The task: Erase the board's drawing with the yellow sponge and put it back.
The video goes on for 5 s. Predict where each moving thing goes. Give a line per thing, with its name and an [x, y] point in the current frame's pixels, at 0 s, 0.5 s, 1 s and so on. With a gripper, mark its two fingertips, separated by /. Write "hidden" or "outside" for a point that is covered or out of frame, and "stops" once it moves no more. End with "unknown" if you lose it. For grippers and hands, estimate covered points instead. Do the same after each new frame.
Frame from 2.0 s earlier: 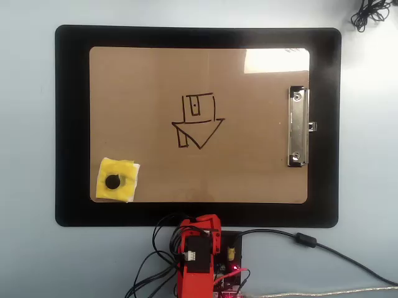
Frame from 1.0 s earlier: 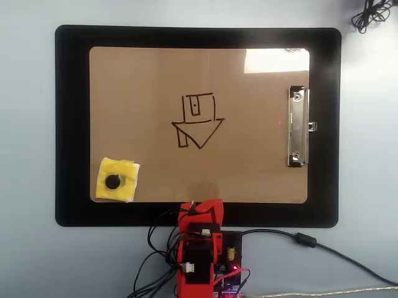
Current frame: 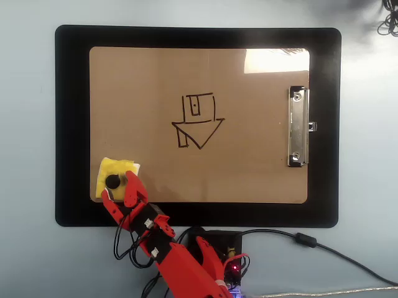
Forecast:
yellow sponge with black knob: [118, 180] [117, 179] [115, 181] [166, 168] [208, 148] [220, 129] [225, 116] [212, 137] [204, 117] [203, 96] [200, 102]
red robot gripper: [104, 191]/[128, 172] [103, 187]/[125, 168] [102, 186]/[120, 170] [155, 167]/[174, 161] [198, 143]/[218, 144] [211, 124]/[230, 127] [216, 110]/[236, 113] [203, 131]/[222, 133] [195, 111]/[213, 112] [193, 90]/[212, 91] [191, 95]/[210, 96]

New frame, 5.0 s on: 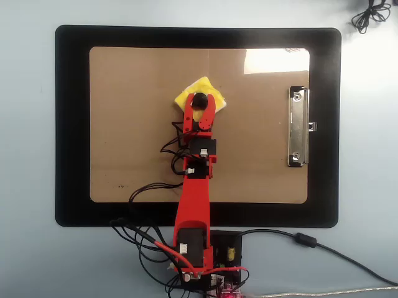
yellow sponge with black knob: [200, 102] [194, 161] [190, 120] [183, 148] [176, 130] [180, 146] [188, 136] [189, 95] [191, 98] [203, 104] [209, 115]
red robot gripper: [191, 95]/[210, 96] [185, 155]/[203, 155] [179, 115]/[198, 114] [172, 143]/[191, 142] [165, 125]/[184, 123] [170, 141]/[189, 139] [178, 130]/[197, 130] [179, 88]/[198, 89] [182, 92]/[201, 92] [194, 97]/[212, 99] [200, 108]/[219, 110]

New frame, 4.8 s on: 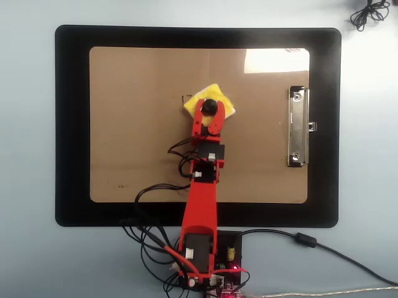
yellow sponge with black knob: [210, 108] [207, 126] [190, 68] [183, 124] [178, 120] [175, 90] [128, 144] [104, 170] [105, 168] stops
red robot gripper: [201, 101]/[220, 102] [198, 120]/[217, 121] [180, 62]/[200, 61] [172, 117]/[192, 115] [167, 115]/[186, 113] [165, 83]/[184, 81] [116, 139]/[137, 132] [89, 166]/[111, 156] [88, 176]/[113, 162] [133, 195]/[150, 187] [179, 214]/[187, 213]

